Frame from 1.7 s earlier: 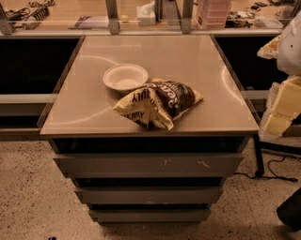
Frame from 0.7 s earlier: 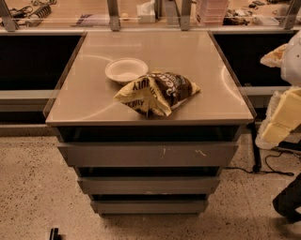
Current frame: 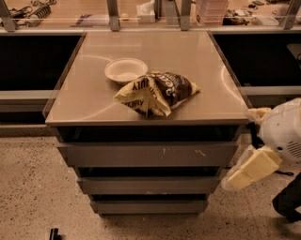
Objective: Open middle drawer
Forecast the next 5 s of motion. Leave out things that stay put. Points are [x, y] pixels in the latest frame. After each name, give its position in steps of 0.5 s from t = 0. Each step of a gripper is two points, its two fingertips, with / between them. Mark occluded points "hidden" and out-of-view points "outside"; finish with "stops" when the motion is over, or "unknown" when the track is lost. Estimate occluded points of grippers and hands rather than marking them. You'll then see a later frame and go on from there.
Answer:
robot gripper: [246, 113]/[225, 186] [235, 122]/[214, 190] [230, 138]/[203, 201] [227, 153]/[193, 210] [219, 158]/[189, 201] [207, 169]/[195, 184] [202, 173]/[198, 178] [198, 176]/[197, 179] [191, 178]/[190, 181] [188, 179]/[185, 182] [183, 180]/[181, 183]

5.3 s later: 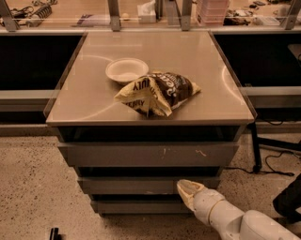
robot gripper: [180, 181]/[177, 184] [178, 181]/[176, 183] [177, 180]/[175, 182] [177, 178]/[175, 181] [176, 177]/[174, 180] [178, 173]/[177, 176] [178, 173]/[177, 175] [178, 172]/[177, 175] [181, 169]/[179, 172] stops

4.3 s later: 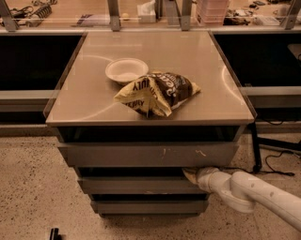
grey middle drawer: [149, 183] [149, 183] [149, 183] [148, 184] [148, 188] [148, 192] [148, 194] [148, 196] [148, 198] [148, 200] [148, 202]
robot gripper: [183, 166]/[182, 169] [182, 167]/[181, 170] [182, 168]/[180, 171] [181, 170]/[179, 173] [180, 173]/[179, 176] [181, 182]/[180, 186] [180, 189]/[179, 192] [178, 194]/[177, 197] [175, 197]/[174, 201] [172, 201]/[171, 204] [167, 207]/[166, 210]

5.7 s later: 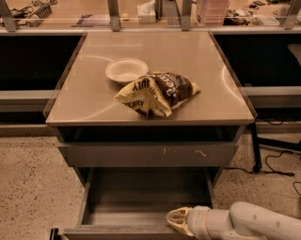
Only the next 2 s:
robot gripper: [167, 215]/[166, 218] [179, 204]/[177, 207] [183, 200]/[182, 203] [184, 198]/[180, 206] [189, 192]/[176, 215]

